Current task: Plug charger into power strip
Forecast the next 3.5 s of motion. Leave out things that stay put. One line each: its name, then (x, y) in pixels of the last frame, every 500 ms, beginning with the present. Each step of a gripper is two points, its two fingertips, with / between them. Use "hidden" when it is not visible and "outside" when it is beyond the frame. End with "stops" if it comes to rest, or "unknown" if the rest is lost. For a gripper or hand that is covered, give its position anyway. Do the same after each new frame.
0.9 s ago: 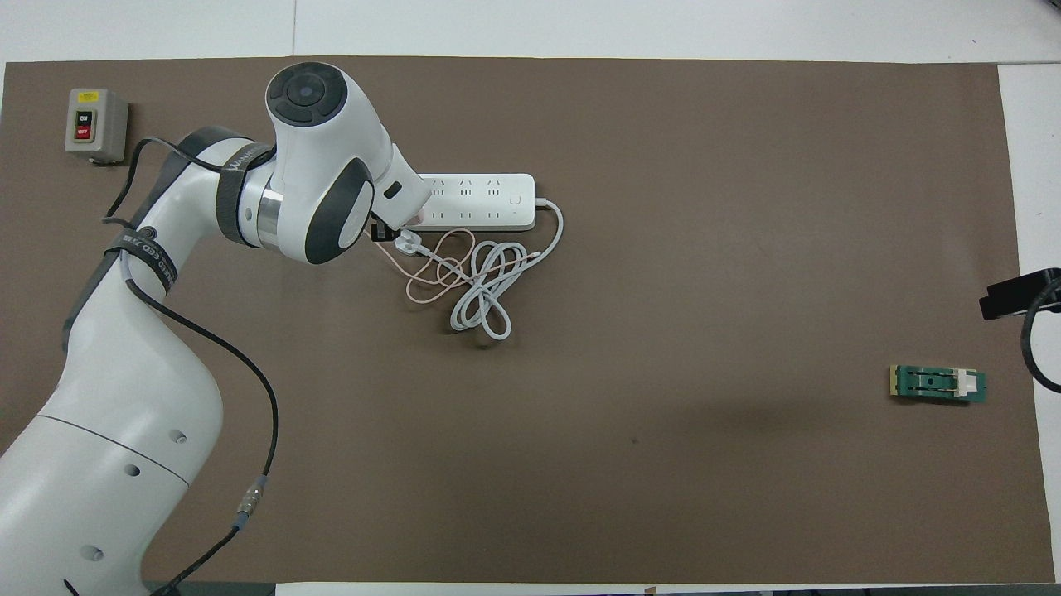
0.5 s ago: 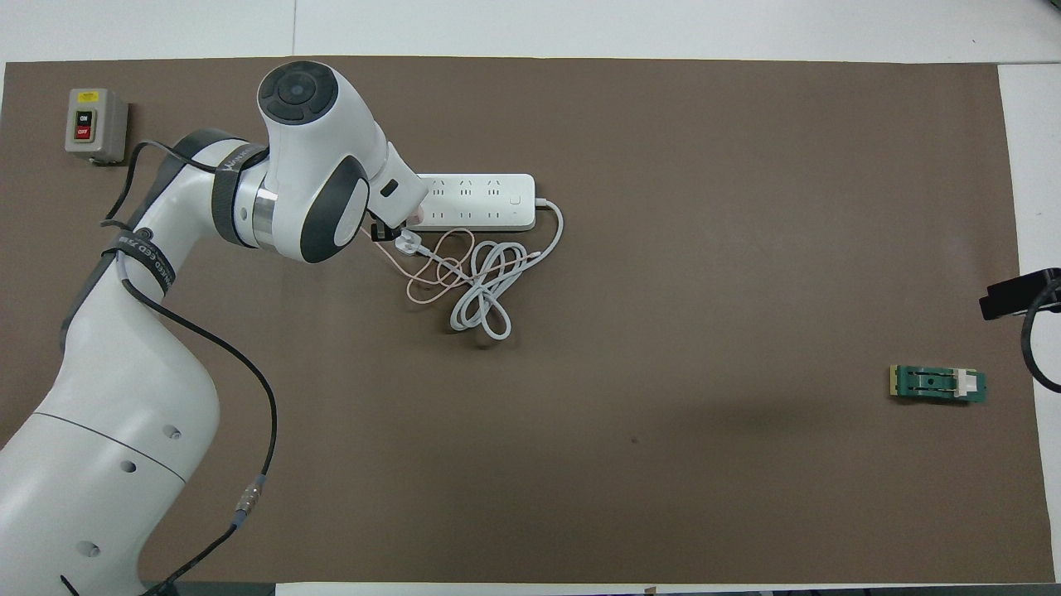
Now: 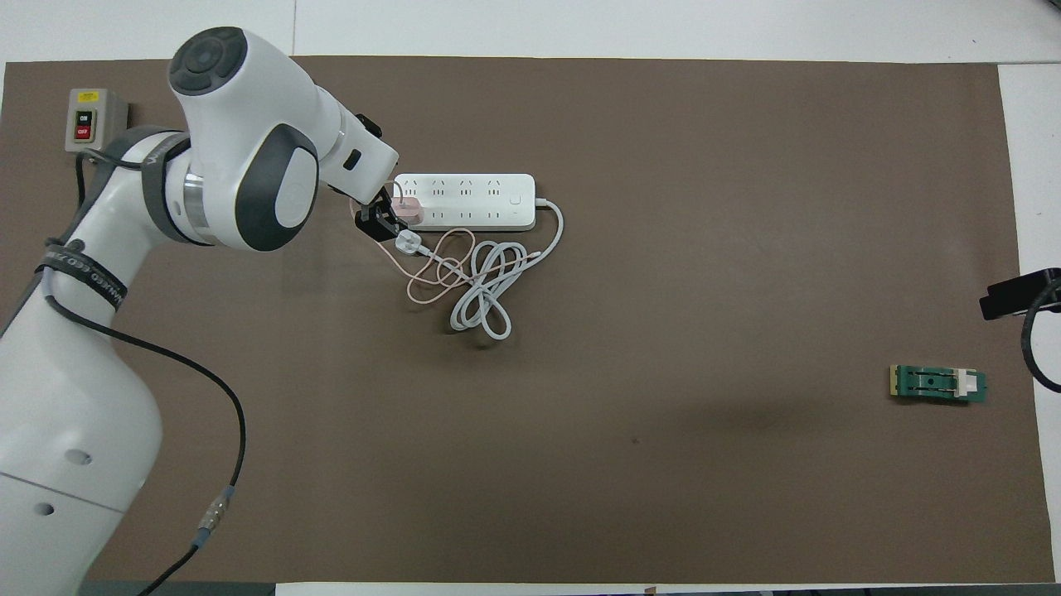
robot's left gripper: (401, 224)/(391, 166) (360, 240)/(334, 182) (263, 267)/(207, 221) (234, 257)/(154, 243) (218, 257)/(134, 244) (180, 267)/(91, 266) (116, 271)/(22, 281) (121, 268)/(28, 278)

